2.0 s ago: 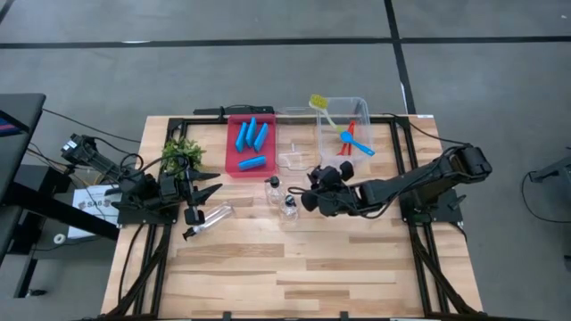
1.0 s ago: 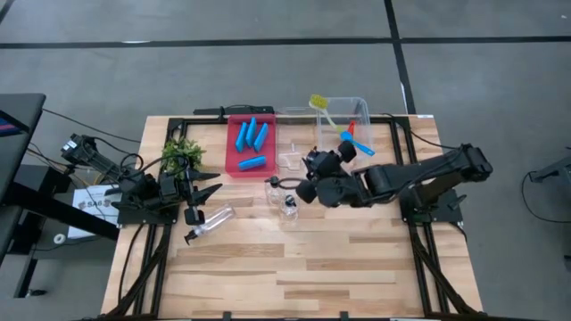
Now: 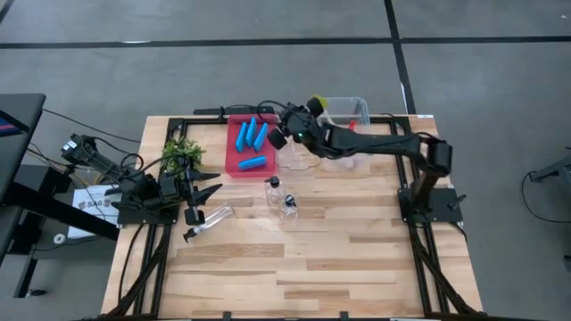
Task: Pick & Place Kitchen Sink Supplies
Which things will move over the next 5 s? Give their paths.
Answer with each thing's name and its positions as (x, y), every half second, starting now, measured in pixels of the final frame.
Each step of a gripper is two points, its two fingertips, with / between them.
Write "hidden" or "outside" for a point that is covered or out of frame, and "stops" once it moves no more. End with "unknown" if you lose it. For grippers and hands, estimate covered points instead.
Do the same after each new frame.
right gripper: (291, 104)/(282, 111) (290, 102)/(281, 110) (292, 102)/(283, 109) (293, 104)/(282, 111) (295, 106)/(280, 114) (296, 108)/(278, 116) (304, 126)/(289, 137) (315, 147)/(303, 162) (305, 193)/(298, 209) (300, 199)/(293, 214) (298, 193)/(289, 210)

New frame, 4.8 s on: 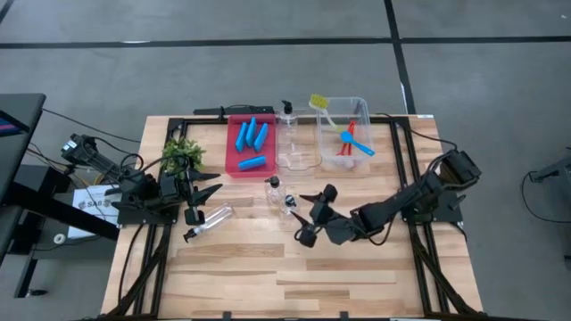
clear pump bottle: (289, 210) (289, 210) (289, 210) (289, 209) (289, 208) (287, 209) (286, 211) (283, 209) (280, 204) (284, 179) (289, 151)
right gripper: (299, 195)/(290, 210) (297, 190)/(286, 209) (294, 185)/(285, 205) (292, 185)/(285, 203) (290, 187)/(284, 201) (287, 193)/(283, 204) (285, 199)/(281, 207) (281, 200)/(278, 207) (276, 195)/(273, 202) (281, 169)/(277, 176) (288, 138)/(282, 145)

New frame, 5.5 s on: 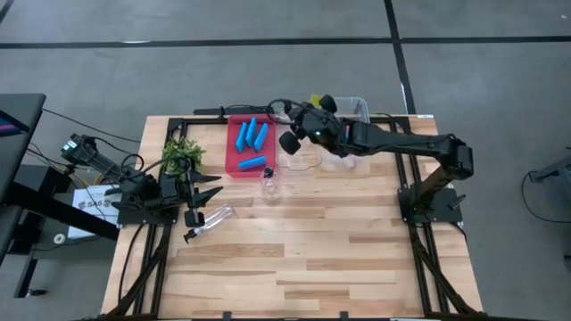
clear pump bottle: (294, 122) (297, 125) (300, 127) (302, 130) (303, 132) stops
right gripper: (295, 107)/(288, 113) (299, 110)/(292, 116) (304, 113)/(296, 118) (307, 115)/(299, 120) (310, 117)/(302, 122) (310, 117)/(302, 123) (310, 118)/(302, 123) (311, 118)/(300, 123) (314, 119)/(296, 123) stops

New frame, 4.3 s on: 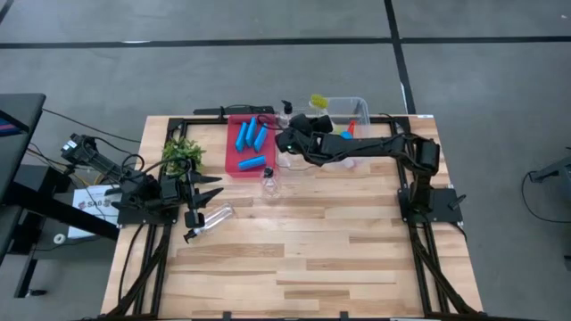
left gripper: (222, 178)/(224, 188) (222, 178)/(224, 188) (222, 178)/(224, 188) (223, 179)/(224, 189) (223, 176)/(225, 185) (223, 174)/(226, 183) (225, 178)/(228, 187) (232, 193)/(233, 202) (244, 190)/(246, 199) (255, 178)/(258, 186) (261, 174)/(268, 185)
right gripper: (314, 119)/(295, 123) (313, 118)/(295, 123) (312, 117)/(294, 123) (302, 134)/(287, 144) (297, 175)/(288, 187) (289, 207)/(285, 218) (279, 220)/(278, 229) (280, 208)/(278, 217) (286, 202)/(284, 210) (297, 202)/(296, 210) (299, 205)/(299, 214)

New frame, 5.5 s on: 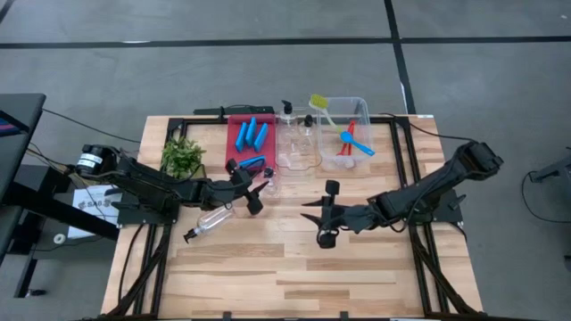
clear pump bottle: (269, 184) (269, 184) (269, 184) (269, 184) (269, 184) (270, 186) (272, 186) (273, 172) (280, 142) (285, 136) (286, 137)
left gripper: (263, 169)/(269, 181) (266, 165)/(273, 175) (268, 165)/(274, 176) (268, 166)/(274, 175) (269, 168)/(273, 175) (269, 170)/(273, 176) (266, 171)/(270, 177) (263, 157)/(267, 164) (269, 129)/(273, 136) (276, 119)/(280, 126) (278, 120)/(282, 127)

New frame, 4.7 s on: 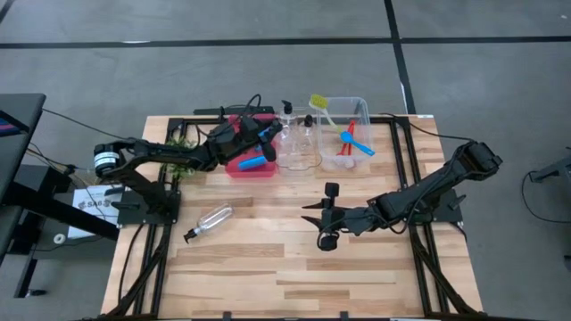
clear pump bottle: (286, 136) (286, 137) (287, 141) (293, 145) (289, 148) stops
left gripper: (277, 119)/(281, 127) (278, 120)/(282, 128) (280, 124)/(284, 130) (280, 121)/(285, 127) (280, 120)/(285, 126) (279, 123)/(285, 130) (273, 133)/(277, 140) (244, 165)/(244, 174) (215, 197)/(211, 207) (199, 218)/(192, 229) (202, 221)/(194, 231)

